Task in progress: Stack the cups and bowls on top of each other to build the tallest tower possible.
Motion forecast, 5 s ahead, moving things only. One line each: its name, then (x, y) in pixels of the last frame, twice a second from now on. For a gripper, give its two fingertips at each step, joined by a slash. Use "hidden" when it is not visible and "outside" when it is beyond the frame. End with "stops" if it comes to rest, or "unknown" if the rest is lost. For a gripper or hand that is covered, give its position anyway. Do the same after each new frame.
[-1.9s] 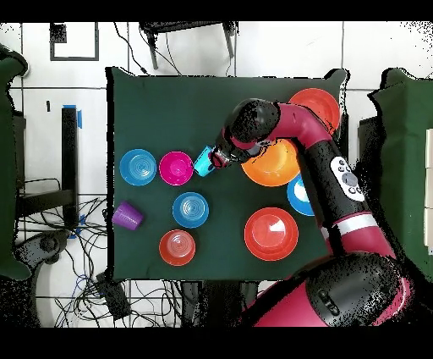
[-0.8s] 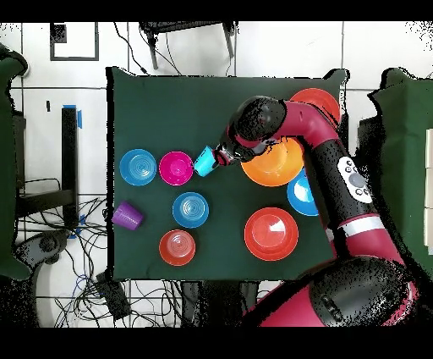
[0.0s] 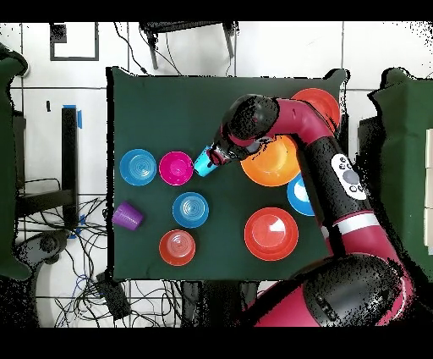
gripper: (211, 164)/(220, 156) (205, 153)/(214, 146) (194, 148)/(203, 141) (197, 150)/(206, 144) (201, 147)/(210, 141) (211, 146)/(220, 140) (216, 144)/(225, 138) (215, 147)/(224, 141) (214, 148)/(223, 142) (217, 157)/(226, 150) (220, 164)/(228, 157)

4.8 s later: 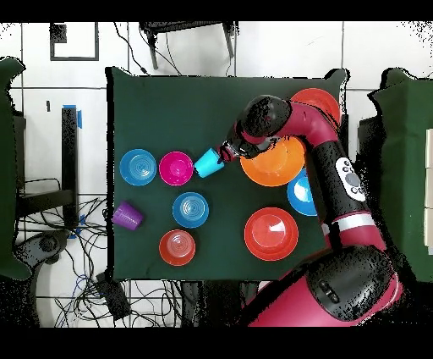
gripper: (220, 161)/(228, 155) (218, 167)/(226, 160) (213, 175)/(221, 168) (211, 178)/(219, 171) (207, 174)/(214, 167) (202, 167)/(210, 160) (209, 165)/(218, 158) (211, 165)/(219, 159) (208, 168)/(216, 161) (208, 176)/(216, 170) (201, 179)/(209, 172)

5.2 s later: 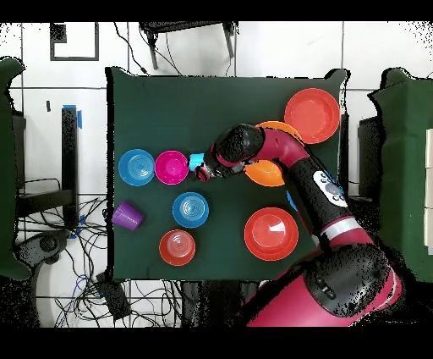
light blue cup: (202, 163) (189, 161) (186, 161) (185, 157) (189, 150) (191, 140) hidden hidden hidden hidden hidden
magenta bowl: (171, 167) (159, 168) (156, 169) (156, 169) (156, 169) (156, 169) (156, 169) hidden hidden (156, 169) (156, 169)
small blue ribbed bowl: (137, 167) (124, 170) (121, 171) (121, 171) (121, 171) (121, 171) (121, 171) hidden (121, 171) stops
gripper: (194, 179)/(202, 172) (183, 176)/(188, 172) (185, 173)/(185, 173) (186, 170)/(186, 169) (190, 162)/(190, 162) (199, 152)/(199, 152) (176, 146)/(176, 146) (118, 138)/(118, 138) (126, 115)/(126, 115) (169, 89)/(169, 89) (186, 85)/(186, 85)

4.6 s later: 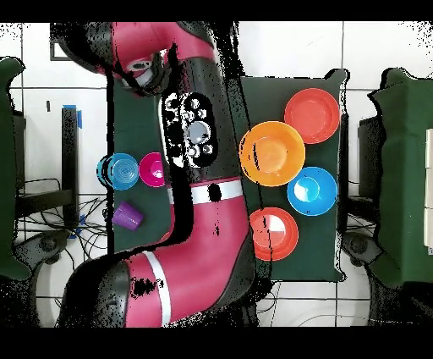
light blue cup: hidden hidden hidden (185, 71) (182, 70) (184, 66) (193, 60) (203, 56) (218, 57) (227, 66) (221, 85)
gripper: (173, 88)/(173, 88) (187, 85)/(187, 85) (195, 79)/(195, 79) (184, 81)/(184, 81) (172, 83)/(172, 83) (184, 75)/(184, 75) (192, 72)/(192, 72) (200, 70)/(200, 70) (216, 69)/(216, 69) (226, 79)/(226, 79) (219, 100)/(219, 100)

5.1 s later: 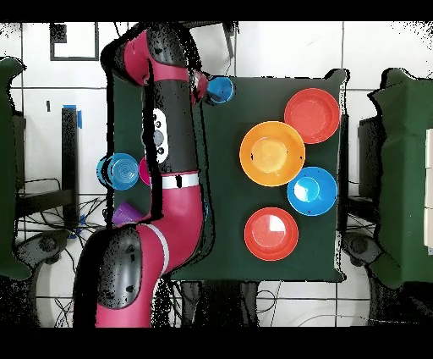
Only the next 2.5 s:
light blue cup: (220, 89) (216, 98) (214, 98) (211, 105) (211, 110) (209, 112)
gripper: (219, 101)/(219, 101) (213, 112)/(213, 112) (212, 111)/(212, 111) (206, 117)/(206, 117) (206, 125)/(206, 125) (205, 126)/(205, 126)

